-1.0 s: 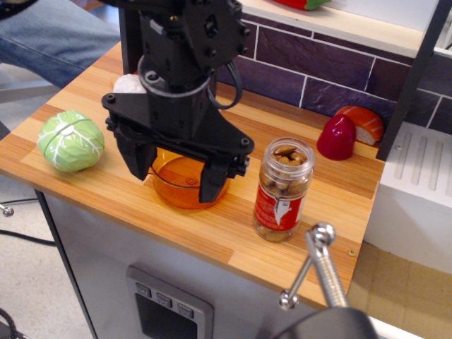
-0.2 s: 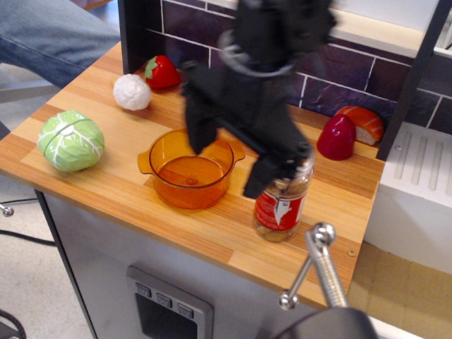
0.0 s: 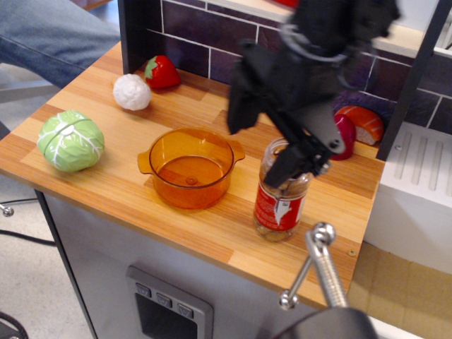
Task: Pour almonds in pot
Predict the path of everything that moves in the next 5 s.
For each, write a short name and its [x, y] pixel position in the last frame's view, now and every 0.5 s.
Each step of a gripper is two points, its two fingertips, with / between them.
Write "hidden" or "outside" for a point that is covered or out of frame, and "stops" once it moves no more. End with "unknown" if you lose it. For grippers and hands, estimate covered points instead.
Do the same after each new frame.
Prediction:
clear jar of almonds with red label: [282, 192] [282, 192] [282, 192] [280, 191] [268, 194] [259, 193] [263, 178] [262, 166] [259, 156] [275, 142] [280, 120]
black robot gripper: [234, 132]/[269, 185] [299, 121]/[309, 168] [314, 155]/[316, 196] [301, 167]/[301, 205] [277, 179]/[275, 215] [259, 187]/[255, 222] [274, 177]/[272, 208] [279, 163]/[277, 192] [277, 147]/[274, 176] [298, 134]/[297, 162] [302, 112]/[304, 136]

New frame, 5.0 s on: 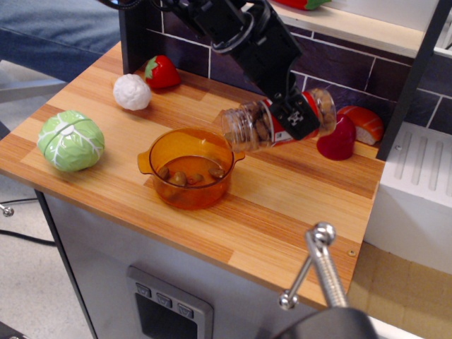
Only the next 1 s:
clear jar of almonds with red label: [280, 120] [267, 104] [254, 105]
black robot gripper: [302, 112]/[304, 136] [290, 95]/[293, 118] [278, 95]/[280, 117]

